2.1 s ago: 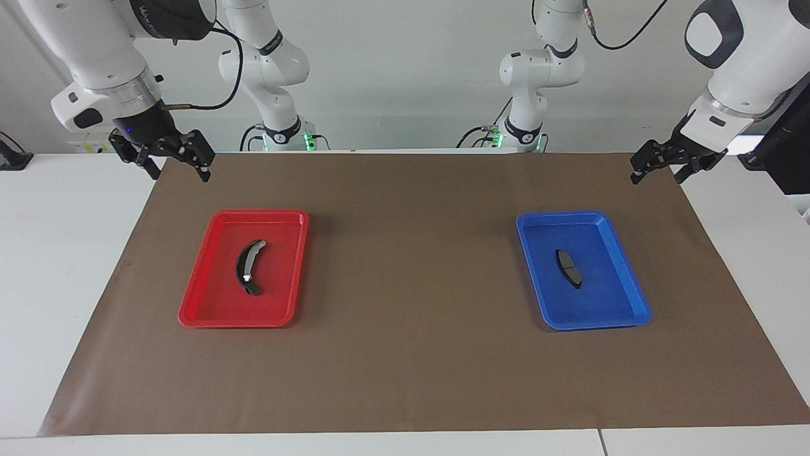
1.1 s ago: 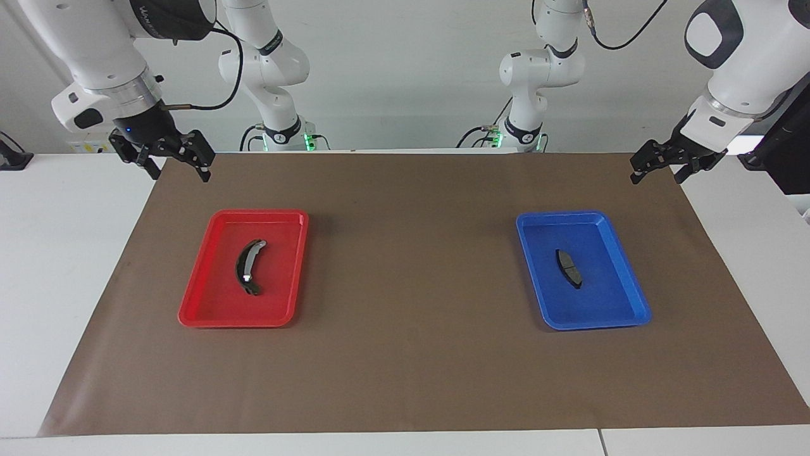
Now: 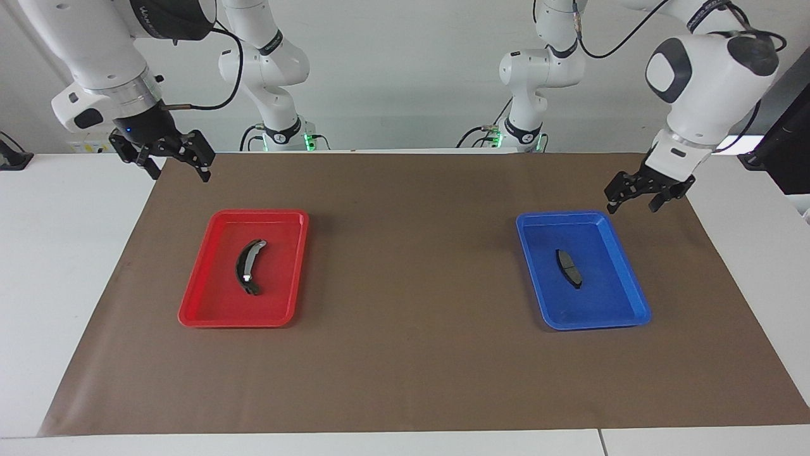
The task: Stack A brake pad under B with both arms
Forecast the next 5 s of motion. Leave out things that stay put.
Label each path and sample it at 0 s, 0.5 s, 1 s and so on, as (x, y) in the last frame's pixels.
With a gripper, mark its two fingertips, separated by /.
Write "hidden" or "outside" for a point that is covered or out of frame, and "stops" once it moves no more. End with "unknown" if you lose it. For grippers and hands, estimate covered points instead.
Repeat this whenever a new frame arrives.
small flat dark brake pad: (568, 267) (568, 267) (568, 267) (568, 267) (568, 268) (529, 265) (444, 266) (428, 268) (416, 270) stops
curved black and silver brake shoe: (249, 267) (249, 267) (249, 267) (249, 267) (249, 267) (249, 267) (249, 267) (249, 266) (252, 265) (280, 265) (348, 266)
robot's left gripper: (616, 209)/(655, 207) (572, 258)/(604, 252) (559, 271)/(588, 265) (559, 269)/(580, 264) (568, 267)/(582, 264) (519, 259)/(534, 259) (434, 265)/(449, 265) (406, 266)/(424, 268) (425, 259)/(460, 259) (530, 242)/(568, 238) (612, 196)/(652, 195)
robot's right gripper: (157, 176)/(204, 178) (157, 176)/(204, 178) (164, 186)/(210, 188) (199, 230)/(240, 230) (219, 262)/(256, 261) (225, 271)/(260, 269) (226, 269)/(257, 266) (229, 268)/(257, 265) (238, 268)/(254, 266) (264, 265)/(281, 263) (338, 265)/(355, 264)

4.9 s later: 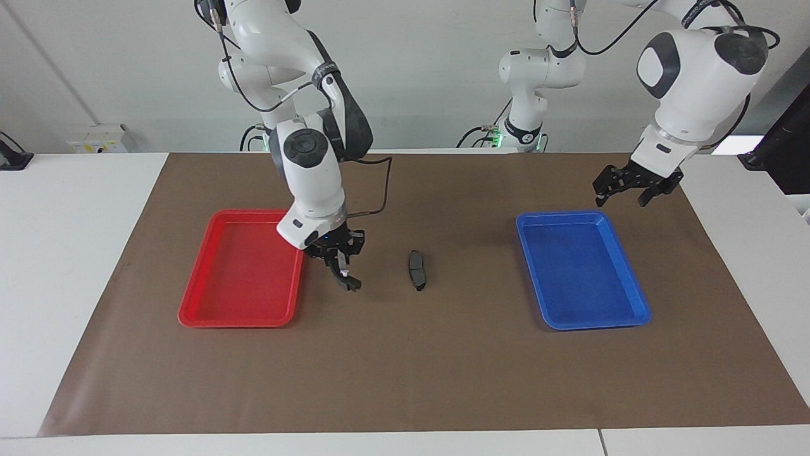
curved black and silver brake shoe: (342, 265) (385, 271) (411, 269) stops
robot's left gripper: (604, 202)/(643, 201) (640, 166)/(683, 166) (636, 165)/(679, 165) stops
robot's right gripper: (328, 263)/(345, 262) (369, 273)/(386, 270) (395, 272)/(411, 269) (402, 270)/(418, 268) (400, 271)/(415, 269) (399, 272)/(414, 269) (395, 272)/(418, 269) (382, 271)/(417, 267) (284, 254)/(324, 257) (205, 224)/(247, 229) (175, 174)/(219, 179)

